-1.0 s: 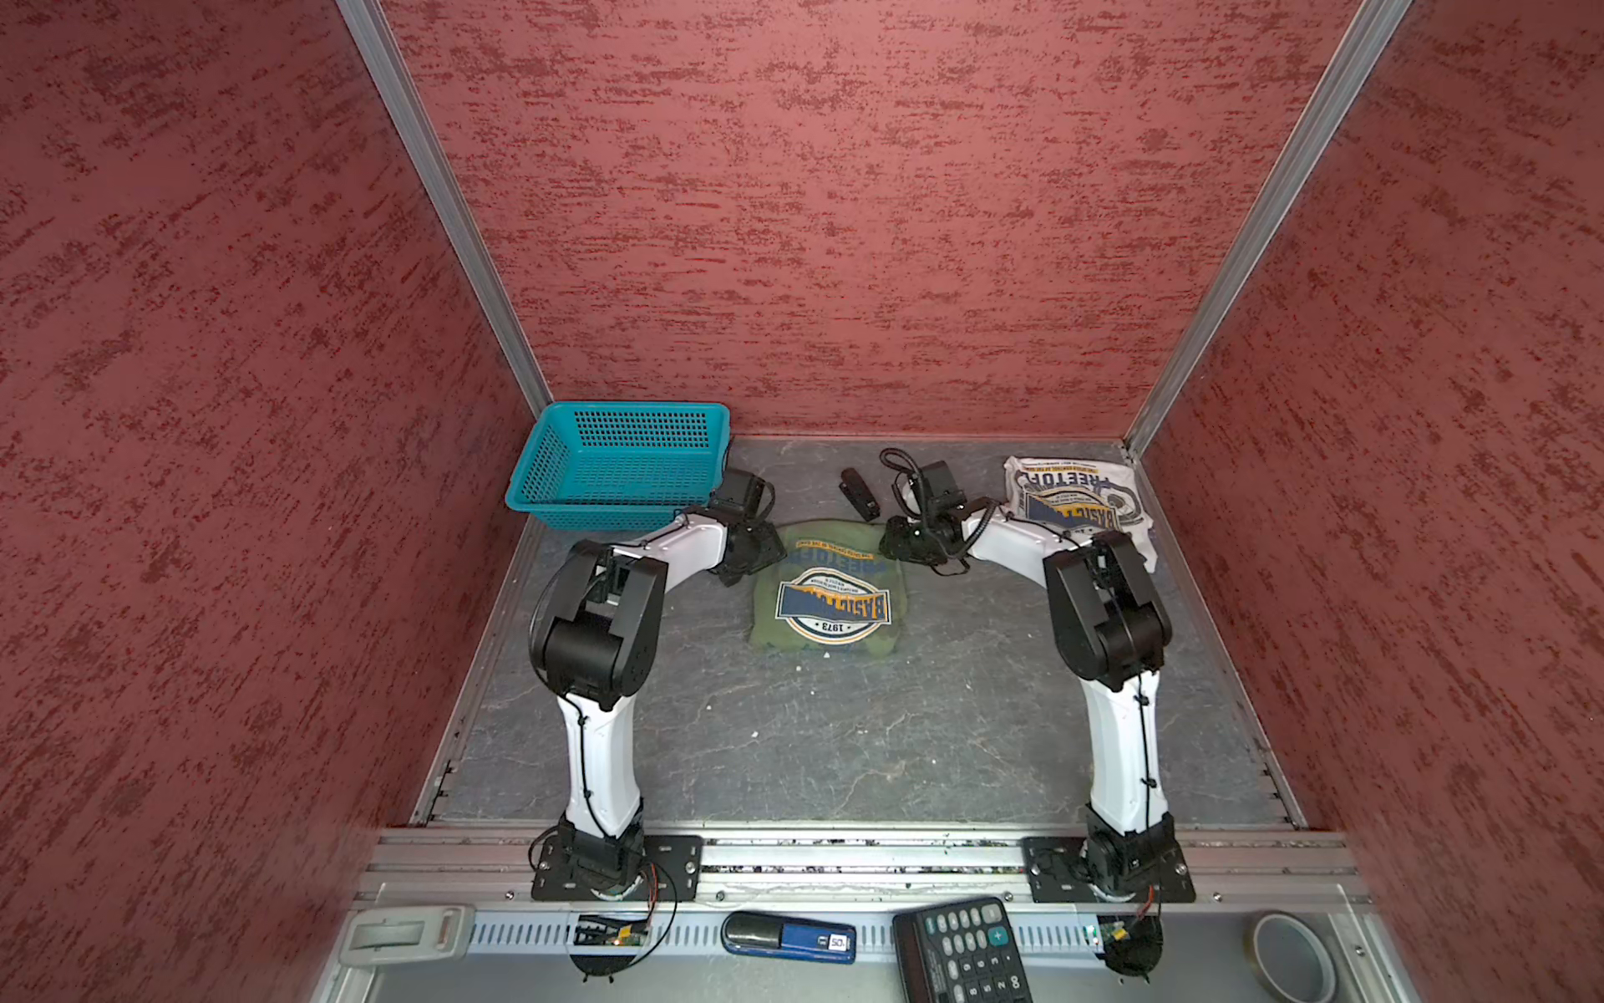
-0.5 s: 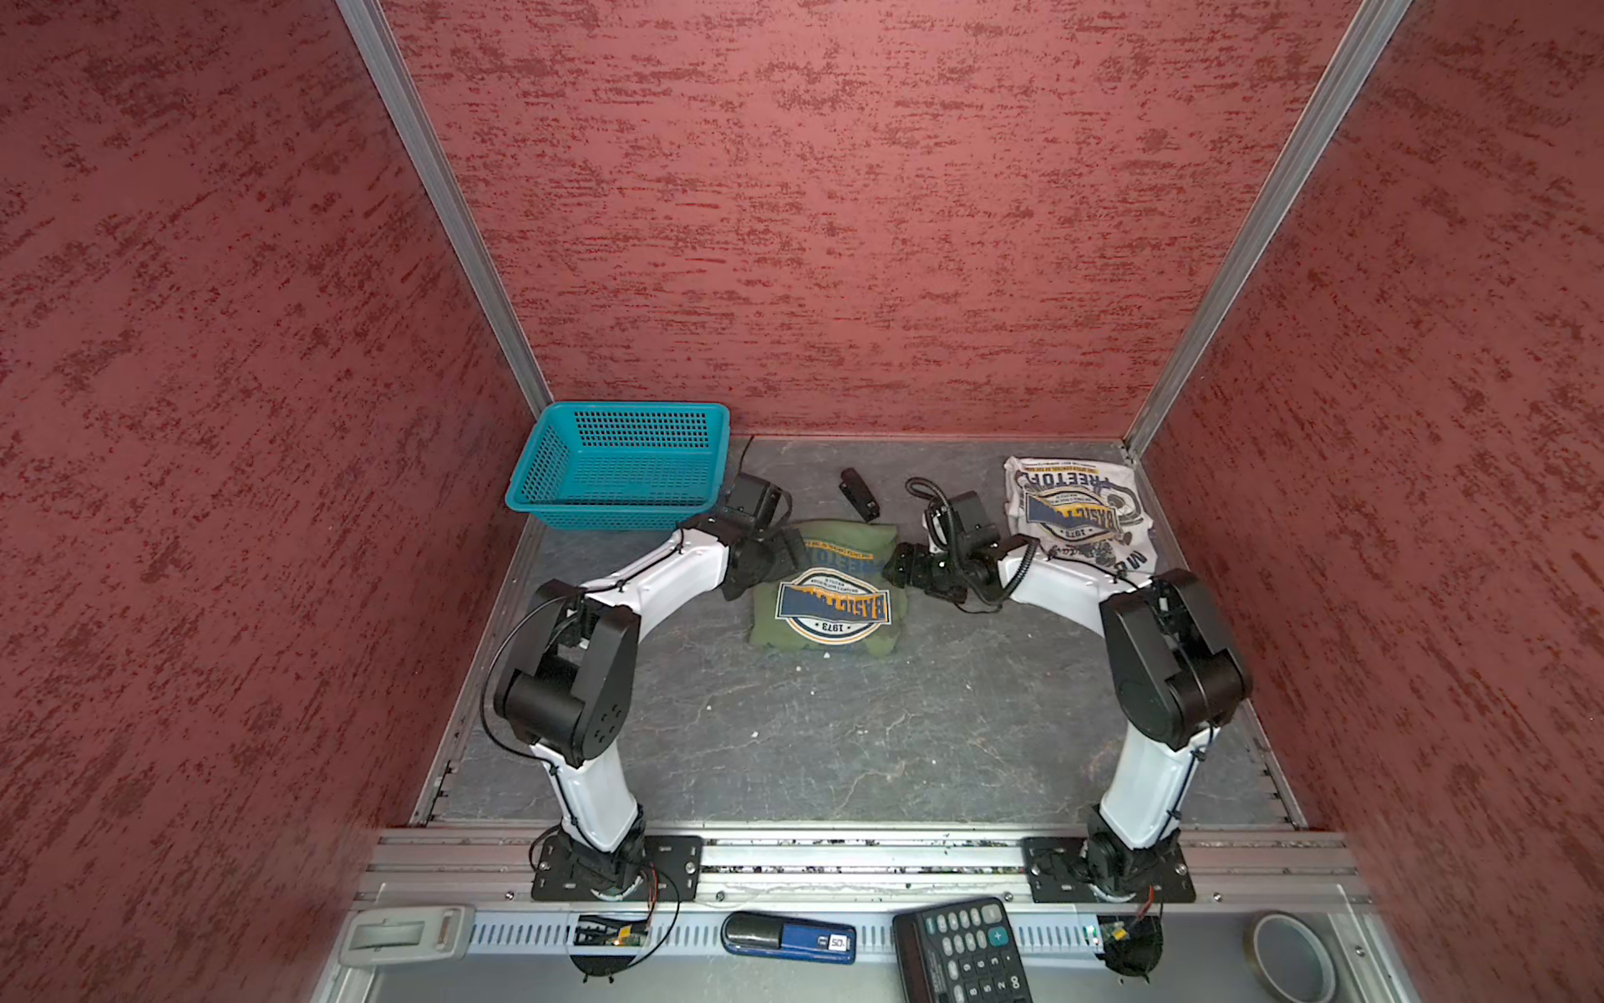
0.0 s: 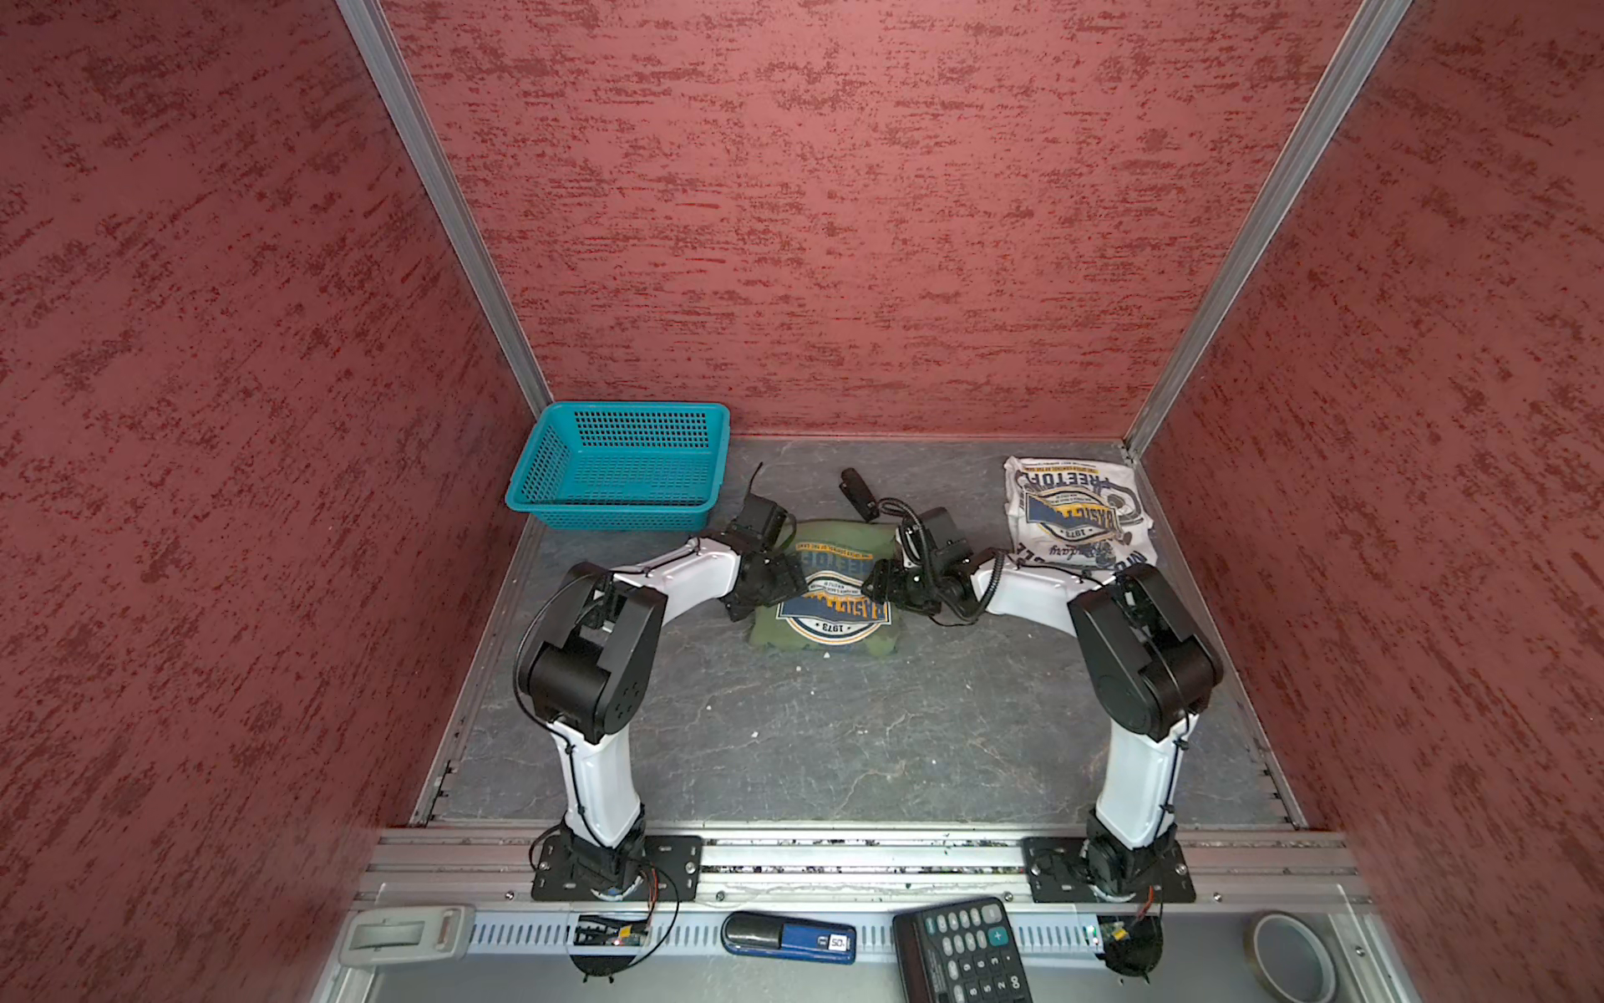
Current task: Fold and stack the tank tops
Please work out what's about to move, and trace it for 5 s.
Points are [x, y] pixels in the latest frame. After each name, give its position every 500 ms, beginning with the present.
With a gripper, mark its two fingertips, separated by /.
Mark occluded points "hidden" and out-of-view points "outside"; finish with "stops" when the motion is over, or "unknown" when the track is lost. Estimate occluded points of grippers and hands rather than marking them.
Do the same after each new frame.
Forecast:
green printed tank top: [830, 589] [847, 594] [927, 559] [1006, 526] [1004, 550] [982, 574] [994, 579] [1014, 563] [1034, 548] [1047, 542] [1045, 539]
white printed tank top: [1078, 512] [1078, 512] [1078, 512] [1078, 512] [1072, 516] [1045, 538] [1036, 564] stops
robot's left gripper: [757, 606]/[801, 589] [809, 605]/[823, 600] [898, 563]/[904, 561] [977, 522]/[982, 520] [975, 552]/[980, 551] [933, 596]/[938, 595] [967, 556]/[973, 555] [1008, 509]/[1013, 508] [1009, 530]/[1014, 528] [964, 573]/[997, 562] [974, 591]/[1016, 584]
robot's right gripper: [863, 590]/[893, 599] [871, 598]/[879, 600] [961, 558]/[965, 559] [1057, 521]/[1060, 523] [1045, 554]/[1048, 555] [1003, 597]/[1007, 598] [1037, 547]/[1040, 549] [1084, 498]/[1088, 500] [1083, 519]/[1086, 521] [1089, 534]/[1129, 557] [1101, 559]/[1138, 592]

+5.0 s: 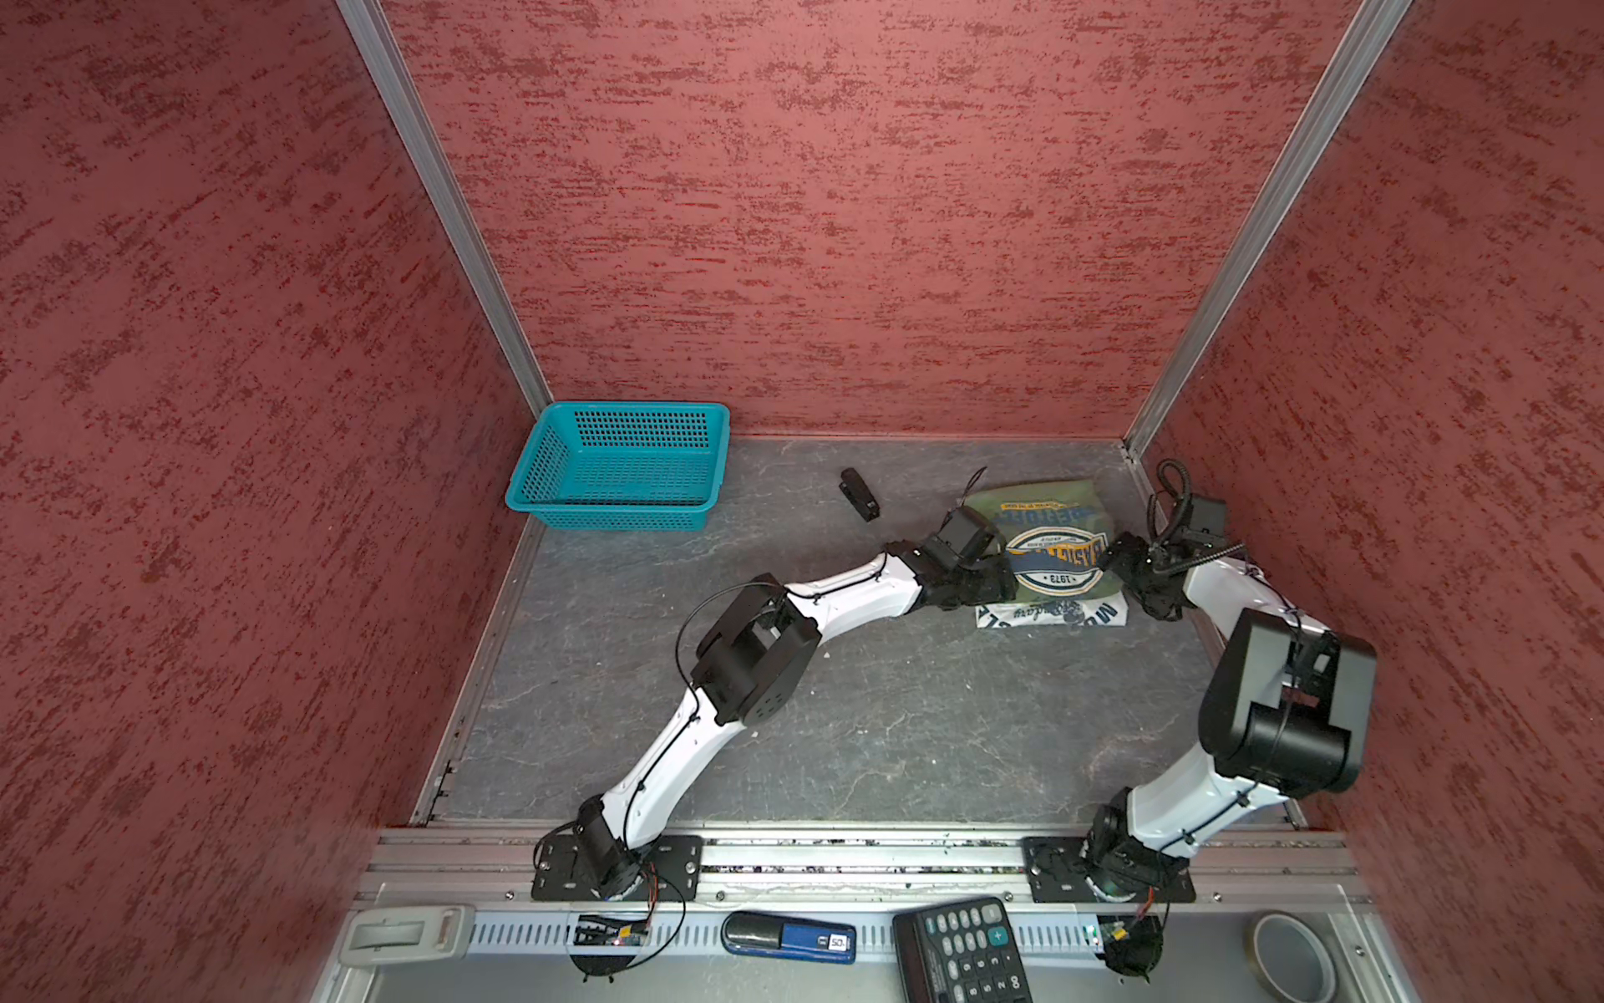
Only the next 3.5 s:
green printed tank top: [1045, 539] [1045, 542] [1039, 544] [1053, 538] [1084, 523] [1100, 514] stops
white printed tank top: [1048, 567] [1048, 567] [1048, 567] [1058, 562] [1085, 546] [1102, 535] stops
robot's left gripper: [977, 590]/[1017, 584] [988, 599]/[1003, 597] [929, 584]/[972, 580] [789, 602]/[838, 593] [732, 587]/[779, 569] [661, 586]/[721, 562] [588, 591]/[651, 569] [604, 576]/[663, 565]
robot's right gripper: [1100, 559]/[1136, 592] [1107, 567]/[1138, 597] [1049, 527]/[1102, 556] [978, 566]/[1033, 576] [1036, 535]/[1089, 542] [1005, 530]/[1064, 535] [1021, 590]/[1081, 595] [1041, 563]/[1101, 569]

